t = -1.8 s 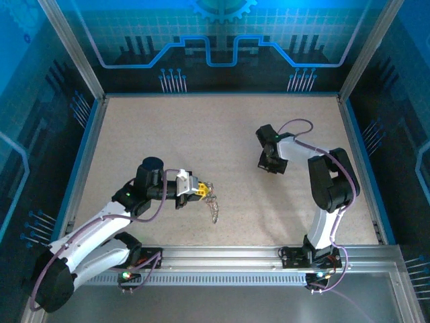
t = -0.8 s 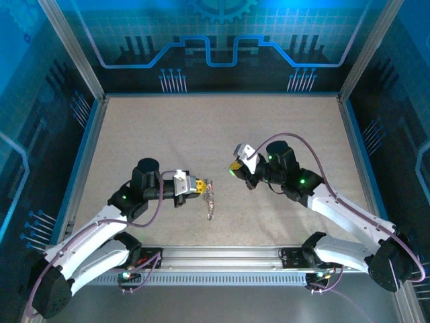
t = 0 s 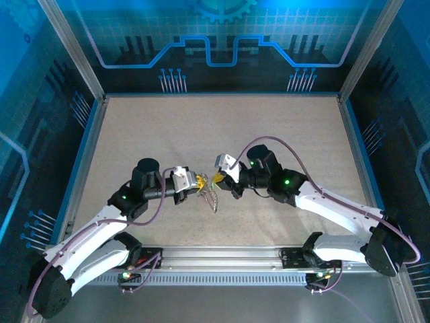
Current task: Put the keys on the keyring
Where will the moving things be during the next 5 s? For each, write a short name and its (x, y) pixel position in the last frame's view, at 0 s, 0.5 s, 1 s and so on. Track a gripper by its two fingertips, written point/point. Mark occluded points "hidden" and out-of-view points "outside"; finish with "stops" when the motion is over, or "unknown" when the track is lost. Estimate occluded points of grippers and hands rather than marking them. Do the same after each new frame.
robot's left gripper: (204, 182)/(204, 183) (205, 180)/(205, 181) (205, 179)/(205, 179) (204, 177)/(204, 177) (204, 176)/(205, 177) (208, 182)/(208, 182) (209, 186)/(209, 187) stops
robot's right gripper: (214, 180)/(214, 179) (211, 179)/(211, 179) (209, 179)/(209, 179) (210, 175)/(210, 175) (210, 177)/(214, 171) (217, 182)/(218, 175) (216, 188)/(216, 180) (216, 191)/(216, 186) (212, 190)/(212, 188) stops

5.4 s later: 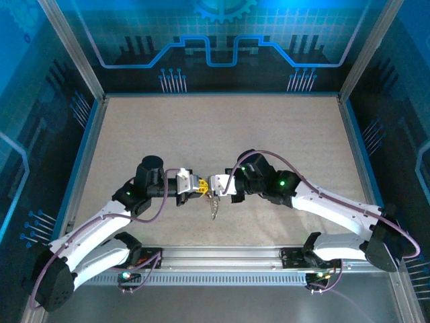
robot's right gripper: (214, 187)/(214, 187) (212, 187)/(212, 187) (212, 187)/(212, 186) (218, 185)/(218, 179) (217, 187)/(217, 182) (215, 184)/(215, 184) (217, 184)/(217, 184) (216, 183)/(216, 183) (215, 182)/(215, 182) (215, 181)/(215, 181) (216, 185)/(216, 185)

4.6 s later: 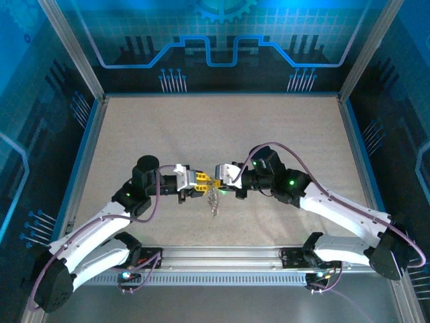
red-headed key: (212, 198) (216, 195) (212, 196) (210, 200) (213, 201) (210, 200) (209, 199) (209, 200) (207, 200) (204, 200) (205, 204)
robot's left gripper: (211, 180)/(211, 187) (211, 184)/(211, 189) (208, 182)/(208, 198) (208, 180)/(209, 190) (208, 185)/(208, 190) (207, 186)/(207, 189) (206, 185)/(206, 187) (205, 186)/(205, 186) (206, 186)/(206, 187) stops

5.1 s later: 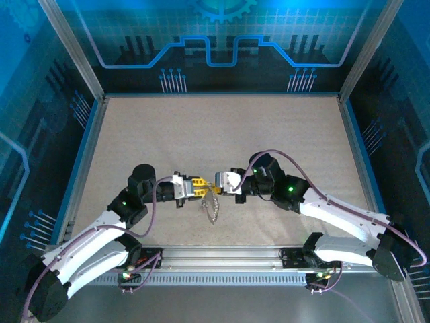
large metal keyring: (210, 203) (213, 201) (218, 199) (214, 197) (210, 196) (212, 195) (212, 194) (212, 196) (213, 198) (214, 199) (213, 201)
red-headed key: (205, 205) (211, 202) (218, 201) (217, 196) (216, 195) (210, 195) (208, 196) (208, 197) (206, 202) stops
robot's left gripper: (208, 185)/(209, 190) (206, 183)/(207, 190) (205, 174)/(206, 183) (209, 178)/(210, 187) (208, 178)/(209, 184) (209, 181)/(209, 186) (208, 182)/(208, 183) (207, 184)/(207, 184) stops

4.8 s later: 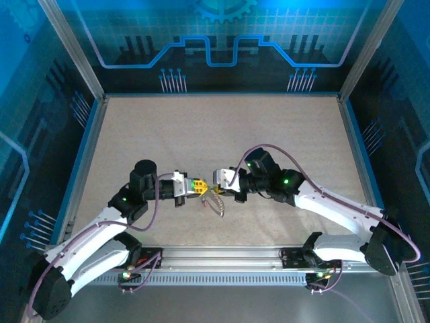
green-headed key: (214, 189) (215, 195) (216, 198) (215, 199) (215, 199) (216, 199) (219, 198) (219, 197) (218, 197) (219, 195) (219, 192)
robot's right gripper: (216, 188)/(216, 188) (220, 187)/(220, 181) (214, 192)/(213, 186) (213, 194)/(213, 187) (214, 195)/(213, 189) (212, 190)/(212, 189) (214, 187)/(214, 187) (213, 187)/(213, 187) (213, 187)/(213, 187) (214, 189)/(214, 185) (214, 185)/(215, 180)

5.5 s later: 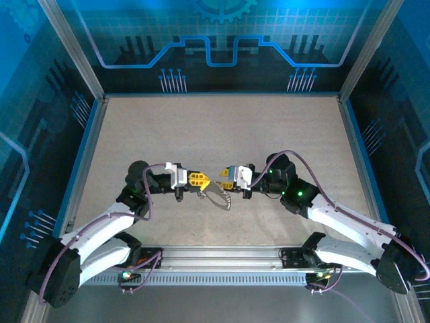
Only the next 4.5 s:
large metal keyring: (216, 194) (212, 195) (209, 195) (208, 195) (209, 194) (211, 193) (210, 197) (213, 199) (214, 198) (206, 200)
green-headed key: (219, 188) (214, 189) (211, 189) (210, 190) hidden hidden hidden (214, 196) stops
red-headed key: (202, 195) (212, 187) (215, 183) (214, 183) hidden hidden (209, 196) (212, 199) (211, 202) (194, 202)
robot's right gripper: (220, 182)/(221, 175) (217, 189)/(217, 181) (218, 187)/(218, 177) (211, 185)/(211, 181) (212, 183)/(212, 183) (211, 181)/(211, 181) (211, 185)/(211, 183) (220, 191)/(221, 182) (218, 190)/(220, 180) (209, 191)/(211, 182)

